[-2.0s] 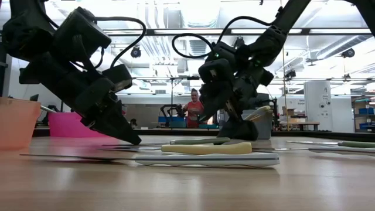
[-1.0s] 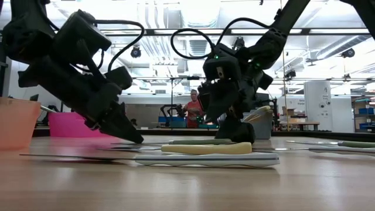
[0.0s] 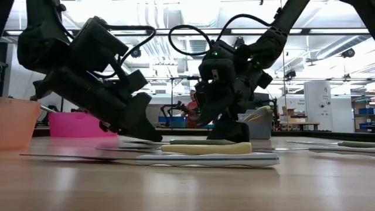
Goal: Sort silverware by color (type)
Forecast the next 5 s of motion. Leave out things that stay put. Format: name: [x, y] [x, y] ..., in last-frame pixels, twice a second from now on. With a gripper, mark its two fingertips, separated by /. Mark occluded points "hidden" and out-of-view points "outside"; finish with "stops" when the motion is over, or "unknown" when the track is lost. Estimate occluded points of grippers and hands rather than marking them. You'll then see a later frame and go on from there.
green-handled knife: [179, 142] [179, 142] [179, 142] [176, 142] [173, 141] [173, 141] [173, 141] [173, 141] [174, 141] [177, 137] [179, 107]
robot's left gripper: [158, 141]/[158, 141] [158, 141]/[158, 141] [159, 141]/[159, 141] [159, 139]/[159, 139] [157, 136]/[157, 136] [166, 105]/[166, 105] [155, 123]/[155, 123] [152, 140]/[152, 140] [150, 144]/[150, 144] [157, 96]/[157, 96] [144, 31]/[144, 31]
robot's right gripper: [210, 166]/[218, 178] [213, 171]/[220, 182] [217, 178]/[218, 178] [214, 173]/[215, 175] [207, 162]/[216, 176] [201, 128]/[204, 134] [214, 126]/[214, 130] [208, 150]/[210, 150] [215, 175]/[216, 172] [204, 148]/[205, 148] [200, 106]/[202, 107]

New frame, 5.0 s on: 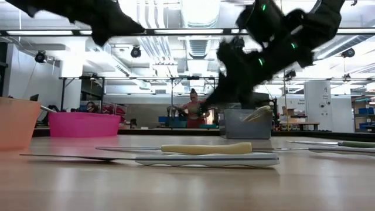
green-handled knife: [179, 107] hidden hidden hidden hidden hidden [100, 45] [85, 69] [70, 94] [71, 98] [74, 108]
robot's left gripper: [144, 31]/[144, 31] outside outside outside outside outside [86, 54]/[87, 54] [68, 86]/[68, 87] [65, 95]/[65, 96] [65, 95]/[64, 97] [71, 92]/[69, 96]
robot's right gripper: [200, 106]/[202, 107] outside outside outside outside outside [190, 1]/[187, 18] outside/[192, 15] outside/[193, 16] [196, 2]/[193, 20] [197, 3]/[194, 21]

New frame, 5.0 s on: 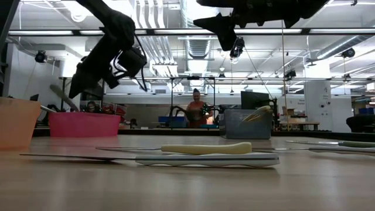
green-handled knife: [74, 108] [73, 118] stops
white-handled knife: [329, 151] [329, 151] [329, 151] [329, 151] [329, 151] [328, 151] [307, 109] [286, 67] [265, 26] [241, 1] hidden
robot's left gripper: [71, 92]/[69, 96] [98, 79]/[99, 82] [139, 31]/[143, 26] [150, 20]/[151, 10] [150, 16]/[150, 5] [151, 12]/[149, 2] [156, 1]/outside outside outside outside outside
robot's right gripper: [197, 3]/[194, 21] [204, 23]/[204, 43] [267, 82]/[276, 95] [336, 91]/[341, 103] [372, 125]/[370, 125] [357, 155]/[347, 147] [341, 158]/[339, 156] [309, 114]/[308, 114] [257, 12]/[256, 13] outside outside

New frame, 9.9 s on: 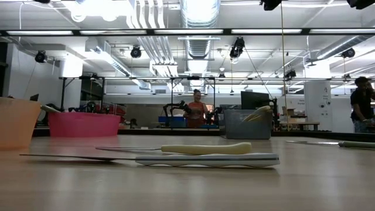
yellow-handled knife: [177, 149] [177, 149] [177, 149] [177, 149] [177, 149] [177, 149] [178, 142] [182, 116] [185, 90] [196, 73] [216, 67]
robot's left gripper: outside [27, 24]/[26, 21] [99, 68]/[98, 68] [118, 61]/[118, 61] outside outside outside outside outside [125, 3]/[125, 3] [125, 3]/[125, 3]
robot's right gripper: outside outside [230, 6]/[228, 19] [228, 55]/[230, 62] [219, 85]/[217, 89] [195, 124]/[199, 124] [195, 143]/[199, 139] [201, 172]/[202, 170] [205, 121]/[206, 121] [194, 54]/[196, 55] [218, 65]/[220, 66]

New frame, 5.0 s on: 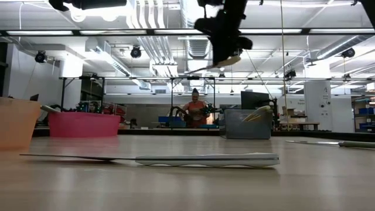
yellow-handled knife: [213, 66] [251, 80] [256, 88] [254, 103] [250, 111] [243, 117] stops
robot's left gripper: [125, 3]/[125, 3] [125, 4]/[125, 4] [125, 4]/[125, 4] [125, 4]/[125, 4] [125, 4]/[125, 4] [125, 4]/[125, 4] [125, 5]/[125, 5] [130, 32]/[130, 32] [132, 49]/[132, 49] [127, 71]/[127, 71] [144, 88]/[143, 86]
robot's right gripper: [216, 65]/[218, 65] [256, 76]/[258, 76] [260, 84]/[262, 84] [260, 100]/[261, 100] [252, 108]/[254, 108] [249, 107]/[254, 107] [227, 70]/[230, 71] [213, 24]/[214, 28] [237, 26]/[236, 29] [256, 24]/[254, 26] [260, 30]/[258, 32]

